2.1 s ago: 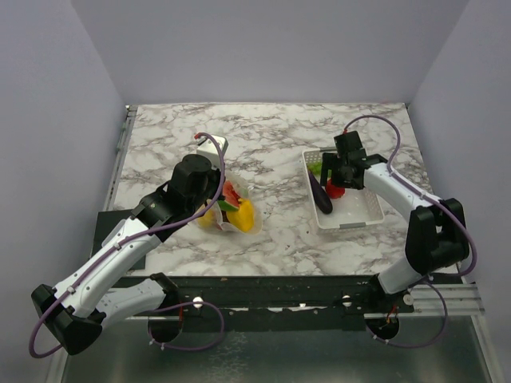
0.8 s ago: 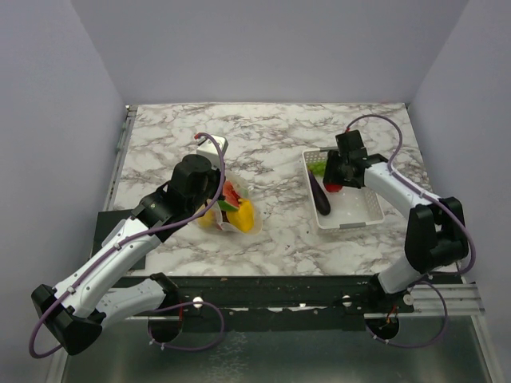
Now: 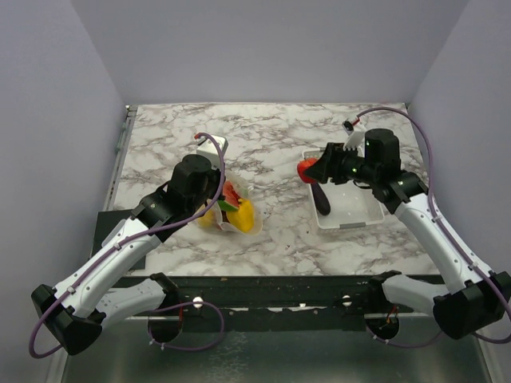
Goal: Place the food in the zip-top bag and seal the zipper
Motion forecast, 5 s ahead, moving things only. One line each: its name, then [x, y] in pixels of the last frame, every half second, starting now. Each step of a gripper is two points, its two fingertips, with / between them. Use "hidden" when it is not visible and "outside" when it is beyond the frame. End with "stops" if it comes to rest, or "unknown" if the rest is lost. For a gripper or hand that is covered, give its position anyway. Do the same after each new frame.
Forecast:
red tomato: [308, 171] [271, 187] [242, 200] [232, 204] hidden [230, 207] [228, 207] [228, 207] [227, 208] [229, 209] [242, 219]
clear zip-top bag: [232, 207] [232, 207] [232, 207] [232, 206] [232, 206] [232, 206] [232, 206] [232, 206] [232, 204] [241, 203] [259, 209]
yellow bell pepper: [242, 215] [242, 215] [242, 215] [243, 214] [245, 211] [247, 211] [247, 212] [246, 213] [245, 209] [248, 199] [256, 194]
watermelon slice: [228, 197] [228, 197] [228, 197] [228, 195] hidden [230, 194] [230, 194] [230, 194] [229, 193] [235, 194] [254, 206]
yellow lemon: [205, 217] [205, 217] [205, 217] [205, 217] [205, 218] [207, 220] [206, 220] [206, 219] [208, 221] [233, 226] [279, 231]
robot's right gripper: [305, 172]/[317, 171] [267, 198]/[276, 191] [238, 203]/[247, 196] [226, 207]/[237, 200] [218, 210]/[231, 204] [219, 207]/[238, 199] [235, 203]/[254, 195] [256, 216]/[273, 213] [258, 216]/[262, 215] [253, 190]/[253, 190] [271, 198]/[271, 198]

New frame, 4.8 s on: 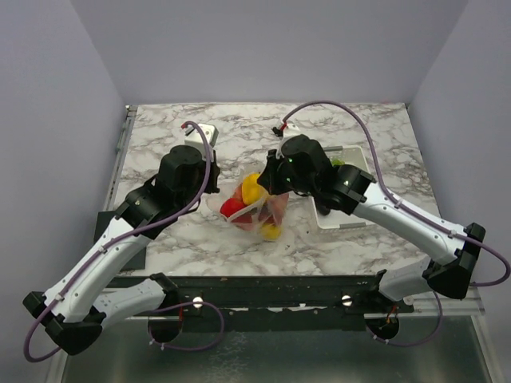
red tomato: [233, 210] [255, 232] [254, 227] [252, 226] [252, 225] [252, 221] [240, 204] [239, 211] [236, 186] [236, 201] [232, 203]
clear zip-top bag: [252, 203] [269, 219] [268, 216] [267, 215] [267, 215] [267, 213] [251, 199] [251, 202] [244, 188] [245, 201] [244, 200]
yellow bell pepper: [254, 188] [259, 203] [265, 200] [263, 199] [263, 199] [264, 195] [257, 185] [254, 182] [250, 172] [256, 188] [255, 189]
watermelon slice: [244, 198] [270, 219] [260, 215] [258, 214] [257, 213] [258, 211] [246, 190] [246, 194] [236, 174] [238, 188] [237, 188]
yellow lemon: [271, 231] [291, 230] [292, 232] [292, 232] [292, 232] [290, 235] [249, 232] [259, 227] [228, 216] hidden [238, 230]
robot's left gripper: [218, 168]/[219, 169] [221, 193]/[224, 193] [228, 200]/[240, 202] [228, 217]/[241, 219] [234, 220]/[240, 221] [242, 212]/[242, 212] [237, 178]/[237, 178] [230, 200]/[230, 200] [227, 173]/[227, 173] [224, 186]/[224, 186] [222, 184]/[222, 184]
robot's right gripper: [259, 180]/[259, 180] [281, 203]/[281, 203] [278, 196]/[278, 196] [275, 196]/[275, 196] [274, 195]/[274, 195] [273, 196]/[273, 196] [273, 179]/[273, 179] [270, 195]/[270, 195] [270, 179]/[270, 179] [267, 191]/[267, 191] [265, 190]/[270, 188]

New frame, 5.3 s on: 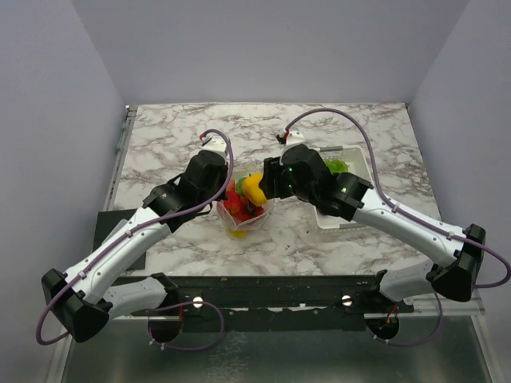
green grape bunch: [328, 168] hidden [328, 168] [328, 168] [327, 168] [327, 168] [329, 164] [332, 159] [334, 153] [337, 147] [306, 158]
purple eggplant: [319, 194] [319, 194] [319, 194] [319, 194] [319, 194] [321, 193] [320, 185] stops
robot's right gripper: [260, 184]/[275, 179] [283, 162]/[301, 159] [325, 159]/[344, 160] [322, 160]/[345, 165] [319, 163]/[336, 172] [322, 164]/[336, 175] [328, 164]/[333, 168] [336, 169]/[336, 169] [349, 156]/[349, 156] [341, 148]/[341, 148] [305, 157]/[305, 157]

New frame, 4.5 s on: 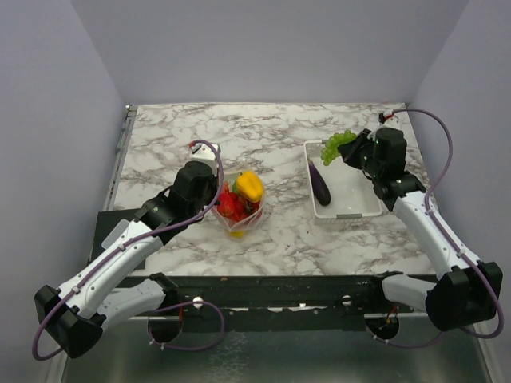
green grape bunch: [337, 147] [305, 158] [273, 171] [245, 183] [239, 191] [238, 197] [238, 203] stops
robot's right gripper: [340, 148]/[340, 148] [304, 157]/[304, 157] [271, 171]/[271, 171] [245, 182]/[245, 182] [246, 198]/[246, 198] [240, 201]/[243, 197] [236, 200]/[251, 187] [259, 177]/[278, 166] [305, 162]/[325, 158] [321, 167]/[340, 167] [317, 172]/[336, 172]

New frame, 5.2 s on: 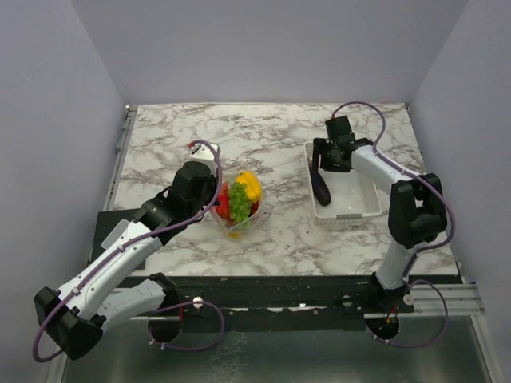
purple eggplant: [319, 184] [319, 183] [331, 181] [331, 181] [331, 181] [331, 173] [331, 162] [312, 159] [280, 160] [255, 165] [249, 179]
robot's right gripper: [314, 169]/[333, 170] [310, 171]/[329, 173] [318, 170]/[335, 172] [320, 166]/[337, 167] [318, 168]/[334, 167] [325, 168]/[329, 168] [332, 147]/[339, 148] [303, 134]/[310, 134] [272, 137]/[276, 134] [245, 147]/[249, 141] [239, 166]/[243, 159]

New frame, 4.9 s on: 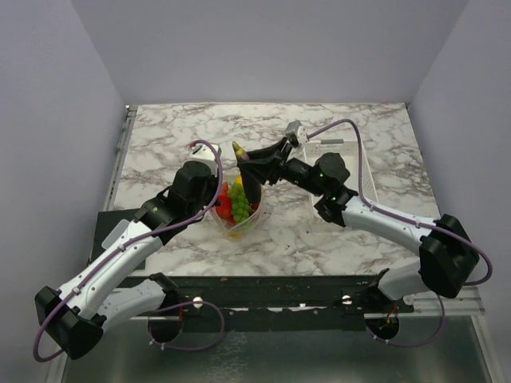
green grape bunch: [240, 203] [240, 203] [242, 203] [241, 203] [241, 203] [241, 203] [241, 203] [241, 204] [241, 206] [236, 212] [234, 211]
purple eggplant: [248, 176] [253, 192] [256, 199] [257, 203] [257, 203] [257, 203] [257, 204] [257, 205] [256, 207] [251, 214] [248, 213]
yellow lemon: [235, 229] [234, 229] [232, 228] [232, 228] [232, 228] [232, 228] [232, 228] [231, 228] [228, 227] [216, 219] [213, 216]
robot's right gripper: [239, 161]/[243, 155] [243, 182]/[247, 175] [246, 190]/[251, 179] [240, 180]/[248, 162] [241, 177]/[251, 161] [241, 190]/[254, 176] [249, 198]/[262, 186] [254, 199]/[260, 193] [252, 202]/[257, 197] [242, 204]/[247, 200] [236, 205]/[246, 197]

